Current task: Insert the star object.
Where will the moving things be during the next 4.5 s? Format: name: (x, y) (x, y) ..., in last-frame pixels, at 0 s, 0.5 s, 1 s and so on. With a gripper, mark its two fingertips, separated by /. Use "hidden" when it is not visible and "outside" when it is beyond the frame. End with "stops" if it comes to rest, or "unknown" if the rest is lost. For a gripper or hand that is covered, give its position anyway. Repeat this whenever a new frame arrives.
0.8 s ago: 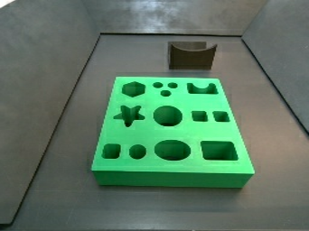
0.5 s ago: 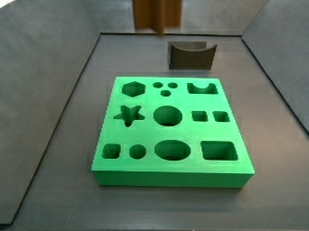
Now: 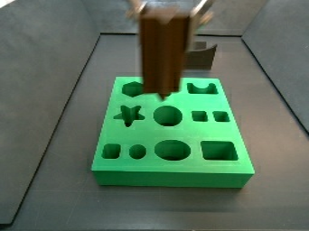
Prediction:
brown star peg: (163, 54) (136, 85) (123, 92) (122, 93) (127, 92) (129, 92) (123, 92) (128, 92) (131, 95) (136, 110)
green shape-sorting board: (170, 129) (170, 129) (170, 129) (170, 129) (170, 129) (170, 129) (170, 129) (172, 129) (174, 129) (177, 128)
robot gripper: (142, 42)/(188, 46) (119, 77)/(157, 81) (106, 85)/(143, 90) (105, 86)/(142, 91) (110, 85)/(147, 90) (112, 85)/(148, 90) (106, 85)/(142, 91) (112, 84)/(147, 91) (116, 89)/(151, 95) (121, 103)/(154, 108)

